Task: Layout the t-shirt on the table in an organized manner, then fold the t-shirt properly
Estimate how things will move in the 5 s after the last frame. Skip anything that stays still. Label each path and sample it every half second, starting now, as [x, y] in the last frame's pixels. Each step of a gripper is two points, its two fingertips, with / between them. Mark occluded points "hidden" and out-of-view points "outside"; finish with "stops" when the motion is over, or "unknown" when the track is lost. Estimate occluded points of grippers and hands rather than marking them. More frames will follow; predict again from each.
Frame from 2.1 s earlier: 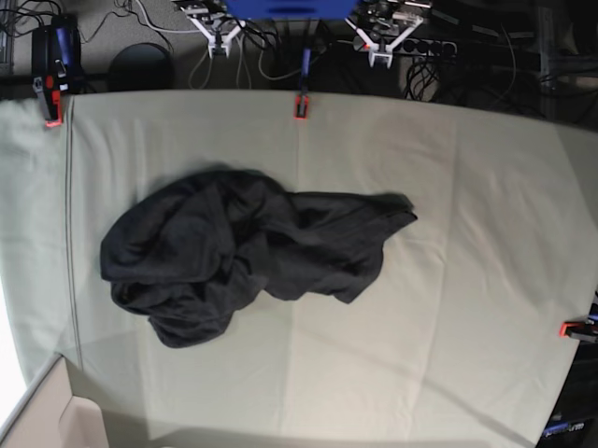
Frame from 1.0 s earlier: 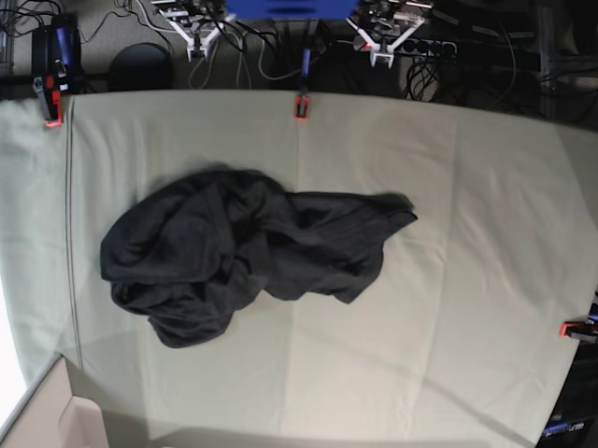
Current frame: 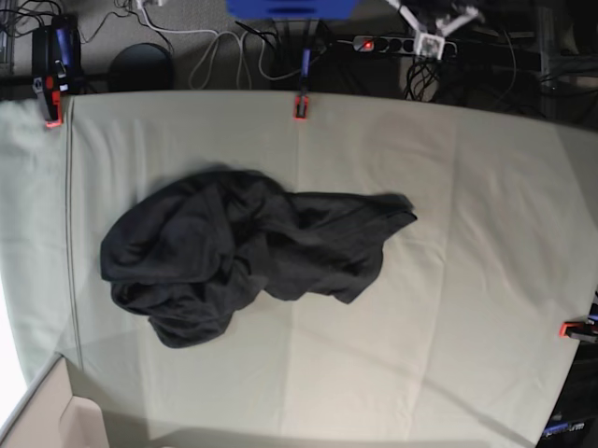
dark grey t-shirt: [239, 250] [239, 250] [239, 250] [239, 250] [239, 250] [239, 250] [243, 243] [243, 241] [246, 241] [250, 234] [254, 216]
robot's left gripper: [412, 30]/[412, 30] [404, 128]/[401, 128] [417, 191]/[381, 188] [436, 209]/[405, 211] [423, 218]/[394, 220] [387, 212]/[385, 212] [407, 190]/[406, 190] [407, 186]/[406, 186] [409, 188]/[407, 188] [473, 187]/[471, 187] [463, 147]/[461, 147]
robot's right gripper: outside [146, 89]/[144, 89] [163, 103]/[140, 104] [165, 102]/[140, 103] [166, 105]/[140, 106] [202, 150]/[174, 152] [241, 215]/[215, 219] [220, 227]/[195, 228] [196, 234]/[192, 234] [160, 179]/[157, 179] [166, 110]/[163, 110]

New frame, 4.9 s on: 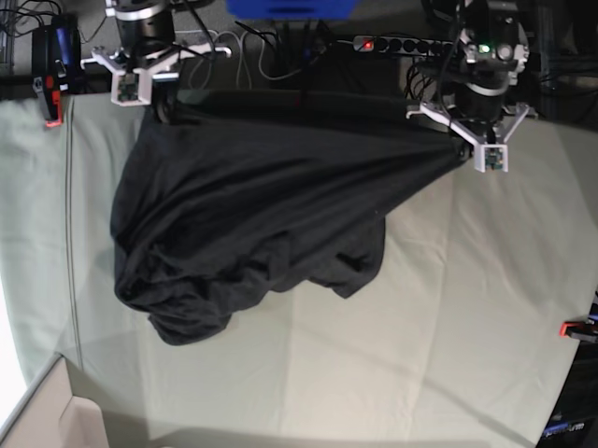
dark grey t-shirt: [256, 205] [246, 259] [235, 313] [238, 350] [285, 362] [234, 359] [299, 334] [357, 317] [347, 297] [356, 286] [360, 282]
robot's left gripper: [464, 154]/[462, 154] [467, 173]/[465, 173] [455, 401]/[453, 401] outside outside outside outside outside [566, 422]/[532, 427] [482, 257]/[444, 269] [424, 167]/[378, 182]
robot's right gripper: [165, 116]/[161, 116] [156, 132]/[153, 132] [97, 351]/[93, 351] outside outside outside [172, 337]/[168, 337] [455, 214]/[452, 217] [466, 185]/[442, 212] [304, 246]/[272, 265] [265, 247]/[227, 266]

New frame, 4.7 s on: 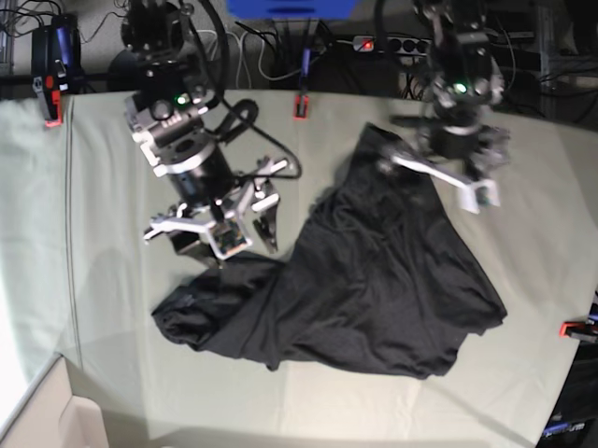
dark grey t-shirt: [360, 282] [360, 283] [360, 283] [377, 273] [396, 254] [397, 248] [397, 248] [397, 248] [399, 248] [396, 249] [382, 242]
robot's left gripper: [458, 186]/[408, 199] [418, 167]/[374, 182] [404, 180]/[403, 181] [557, 182]/[555, 183] outside outside outside outside outside outside outside
robot's right gripper: [271, 247]/[233, 266] [267, 237]/[229, 256] [265, 234]/[228, 252] [267, 252]/[230, 271] [286, 269]/[252, 286] [307, 298]/[277, 317] [318, 312]/[290, 331] [321, 301]/[294, 320] [308, 311]/[307, 311] [244, 313]/[243, 314] [171, 171]/[170, 172]

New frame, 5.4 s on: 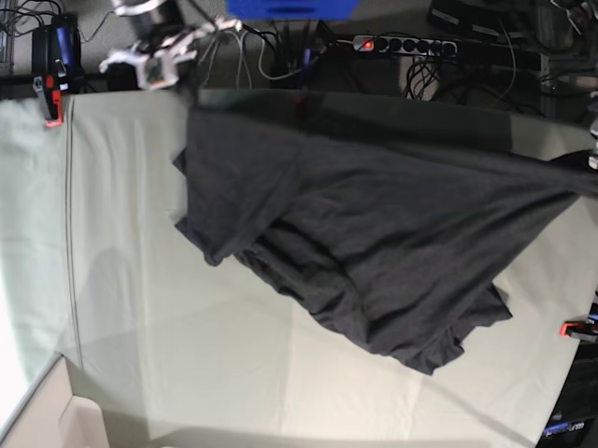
dark grey t-shirt: [370, 222] [368, 206] [368, 205] [368, 205] [369, 218] [373, 270] [367, 275] [363, 276] [363, 276] [360, 276] [343, 267]
robot's left gripper: outside [589, 141]/[588, 143] [583, 131]/[572, 157] outside/[591, 152] outside/[589, 153] outside/[589, 153] [585, 131]/[572, 160] [556, 117]/[547, 145] [524, 127]/[514, 155] [530, 127]/[519, 154] [530, 129]/[518, 156]
robot's right gripper: [194, 98]/[193, 98] [218, 71]/[206, 76] [186, 196]/[144, 208] [248, 263]/[211, 283] [234, 258]/[227, 262] [170, 396]/[167, 397] [167, 331]/[132, 337] [192, 226]/[155, 233] [215, 245]/[179, 249] [210, 243]/[207, 243] [168, 213]/[166, 213]

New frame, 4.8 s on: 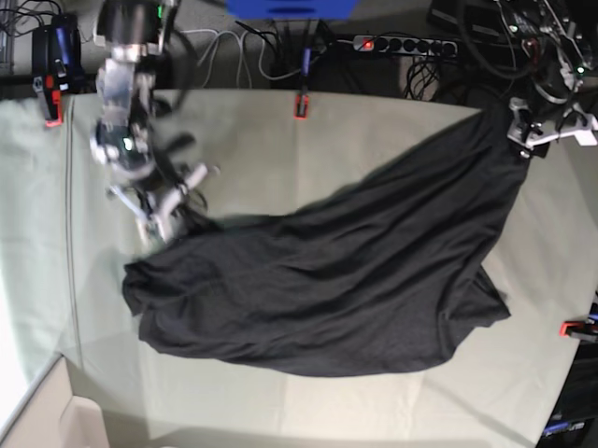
dark grey t-shirt: [353, 273] [329, 258] [323, 248] [318, 253] [313, 268] [311, 255] [318, 270] [288, 331] [250, 381] [223, 392] [279, 351]
robot's left gripper: [530, 127]/[519, 155] [529, 129]/[517, 156] [509, 137]/[505, 144] [541, 169]/[540, 171] [588, 257]/[587, 258] [536, 177]/[536, 178] [550, 204]/[549, 206] outside outside outside [470, 446]/[468, 446]
robot's right gripper: [186, 213]/[184, 213] [115, 193]/[113, 193] [99, 167]/[97, 167] [100, 163]/[97, 163] [109, 190]/[106, 190] [157, 123]/[155, 124] [137, 172]/[135, 173] [31, 386]/[29, 386] outside outside [74, 365]/[71, 366]

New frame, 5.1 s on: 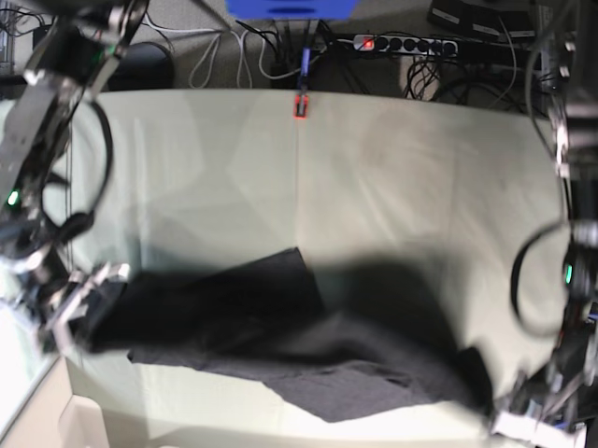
dark grey t-shirt: [294, 341] [304, 308] [308, 279] [313, 259] [314, 249] [314, 248] [314, 247] [314, 247] [315, 246] [323, 243] [327, 241]
robot's left gripper: [485, 439]/[483, 440] [525, 263]/[524, 264] [528, 203]/[527, 204] [566, 177]/[565, 178] [549, 146]/[536, 159] [570, 134]/[555, 159] [581, 125]/[569, 152] outside/[587, 170] outside/[589, 171] [559, 274]/[537, 298] [496, 272]/[468, 287]
robot's right gripper: [83, 347]/[81, 347] [132, 202]/[130, 203] [147, 122]/[145, 123] [133, 82]/[131, 83] [162, 61]/[148, 70] [119, 176]/[84, 190] [147, 341]/[118, 342] [171, 306]/[144, 299] [164, 301]/[161, 300] [171, 208]/[168, 209] [171, 179]/[167, 181]

